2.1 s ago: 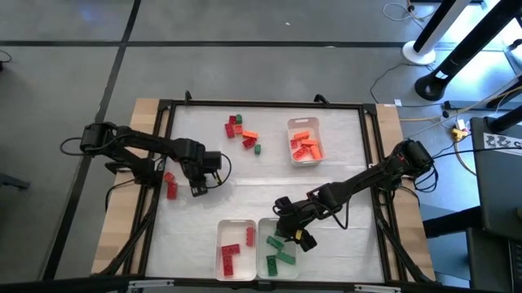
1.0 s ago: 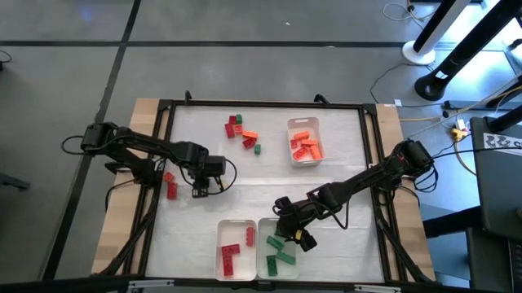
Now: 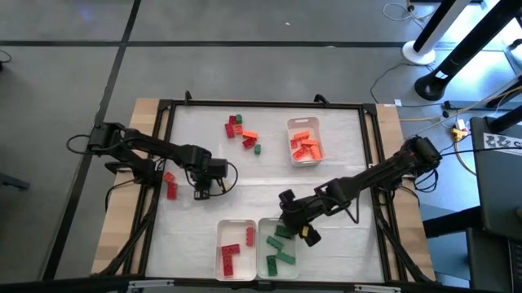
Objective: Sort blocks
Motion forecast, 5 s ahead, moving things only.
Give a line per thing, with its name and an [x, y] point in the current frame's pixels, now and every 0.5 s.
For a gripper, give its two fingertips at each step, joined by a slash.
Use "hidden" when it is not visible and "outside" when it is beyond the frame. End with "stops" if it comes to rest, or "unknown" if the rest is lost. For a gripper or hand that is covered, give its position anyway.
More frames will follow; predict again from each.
green brick: hidden hidden [266, 222] [269, 239] [268, 247] stops
robot's left gripper: [206, 179]/[206, 185] [240, 184]/[240, 190] [269, 227]/[266, 235] [271, 231]/[267, 242] [250, 215]/[247, 228] [235, 196]/[233, 209] [234, 190]/[232, 204] [233, 190]/[231, 204] [228, 188]/[227, 202] stops
robot's right gripper: [287, 233]/[279, 220] [288, 200]/[283, 186] [286, 169]/[282, 156] [278, 152]/[275, 139] [262, 154]/[260, 142] [258, 149]/[258, 137] [257, 153]/[258, 142] [255, 153]/[256, 142] [257, 152]/[258, 146] [256, 154]/[257, 143] [254, 156]/[255, 147]

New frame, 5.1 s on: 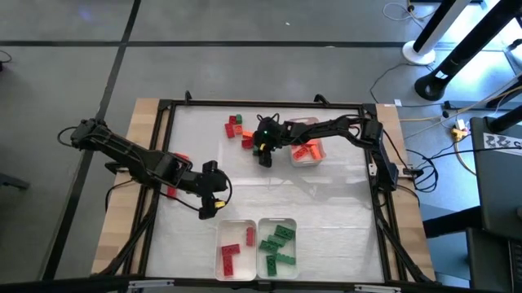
small green brick: [256, 151] [260, 155] [262, 173] hidden hidden hidden hidden [283, 251] stops
orange brick: [180, 159] hidden hidden hidden hidden hidden hidden hidden hidden [283, 132] [303, 140]
robot's left gripper: [227, 188]/[227, 202] [214, 174]/[218, 186] [189, 154]/[196, 164] [189, 155]/[189, 166] [179, 151]/[177, 162] [185, 151]/[182, 161] [183, 154]/[182, 162] [187, 154]/[187, 160] [228, 153]/[229, 157] [289, 127]/[289, 134] [309, 127]/[311, 136]
robot's right gripper: [254, 155]/[254, 148] [258, 158]/[258, 152] [261, 181]/[258, 174] [278, 226]/[273, 218] [286, 236]/[280, 229] [289, 244]/[282, 235] [284, 246]/[277, 237] [295, 227]/[289, 217] [312, 196]/[307, 187] [315, 193]/[310, 185] [316, 193]/[311, 185]

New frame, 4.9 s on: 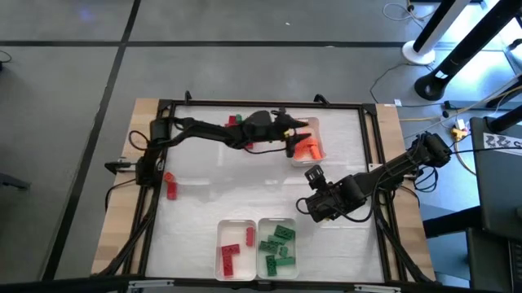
orange brick: [303, 141] [305, 138] [308, 135] [310, 133] [310, 133] [310, 133] [310, 133] [310, 133] [310, 133] [310, 133] hidden
robot's left gripper: [309, 126]/[311, 135] [291, 125]/[293, 135] [251, 136]/[252, 145] [249, 140]/[249, 148] [248, 140]/[247, 148] [249, 142]/[249, 145] [245, 143]/[245, 146] [236, 181]/[235, 184] [237, 224]/[236, 228] [238, 232]/[238, 239] [238, 232]/[238, 239]
robot's right gripper: [316, 193]/[311, 185] [316, 191]/[311, 183] [308, 185]/[303, 176] [308, 185]/[302, 177] [307, 185]/[302, 177] [307, 185]/[302, 177] [307, 185]/[302, 177] [298, 185]/[293, 177] [277, 166]/[274, 156] [255, 150]/[254, 141] [243, 142]/[243, 133]

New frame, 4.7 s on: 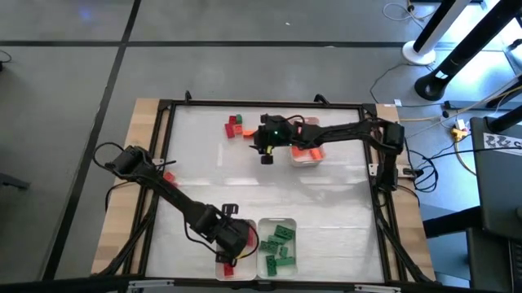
clear tray of red bricks: [237, 250] [237, 250] [237, 250] [237, 250] [233, 248] [229, 246] stops
robot's left gripper: [238, 232]/[238, 239] [238, 232]/[237, 239] [239, 229]/[238, 240] [239, 230]/[237, 243] [227, 242]/[226, 255] [220, 222]/[219, 235] [227, 218]/[225, 231] [228, 222]/[228, 236] [228, 223]/[228, 236] [233, 224]/[234, 237] [233, 221]/[234, 235]
robot's right gripper: [250, 146]/[250, 136] [246, 143]/[246, 134] [251, 136]/[253, 128] [253, 135]/[254, 127] [254, 137]/[255, 128] [254, 138]/[256, 129] [251, 148]/[250, 140] [244, 186]/[240, 177] [235, 206]/[231, 196] [231, 217]/[227, 207] [233, 223]/[228, 213]

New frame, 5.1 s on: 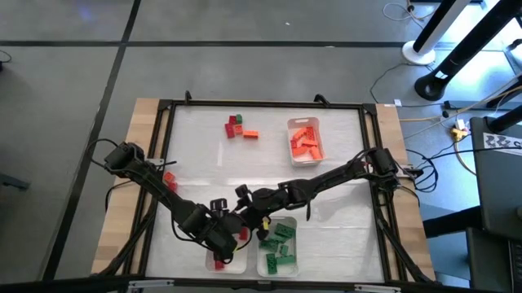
robot's left gripper: [233, 221]/[234, 235] [231, 223]/[232, 237] [214, 213]/[218, 226] [211, 207]/[215, 220] [214, 202]/[217, 214] [216, 204]/[220, 216] [218, 206]/[222, 218] [219, 206]/[222, 219] [219, 206]/[223, 218] [221, 205]/[224, 217] [223, 207]/[227, 220]
robot's right gripper: [234, 224]/[229, 214] [236, 222]/[232, 212] [234, 184]/[231, 174] [248, 142]/[247, 133] [250, 140]/[250, 131] [252, 137]/[252, 128] [250, 133]/[250, 127] [257, 143]/[257, 137] [256, 140]/[256, 134] [247, 126]/[248, 121] [250, 126]/[250, 126]

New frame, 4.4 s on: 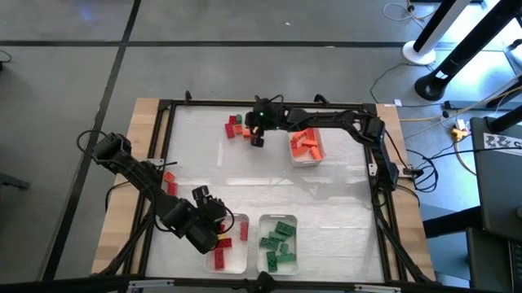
long orange brick: [250, 133] [250, 136] [250, 138] [250, 142] [246, 158] [245, 162] [244, 164] stops
robot's left gripper: [221, 205]/[224, 217] [222, 206]/[226, 219] [224, 207]/[227, 220] [225, 208]/[229, 220] [228, 200]/[232, 213] stops
robot's right gripper: [247, 127]/[247, 121] [249, 125]/[249, 124] [253, 131]/[253, 131] [254, 140]/[254, 140] [249, 159]/[249, 159] [247, 160]/[247, 160] [245, 163]/[245, 158] [244, 167]/[243, 161] [244, 168]/[243, 162] [244, 168]/[243, 163] [242, 161]/[241, 155]

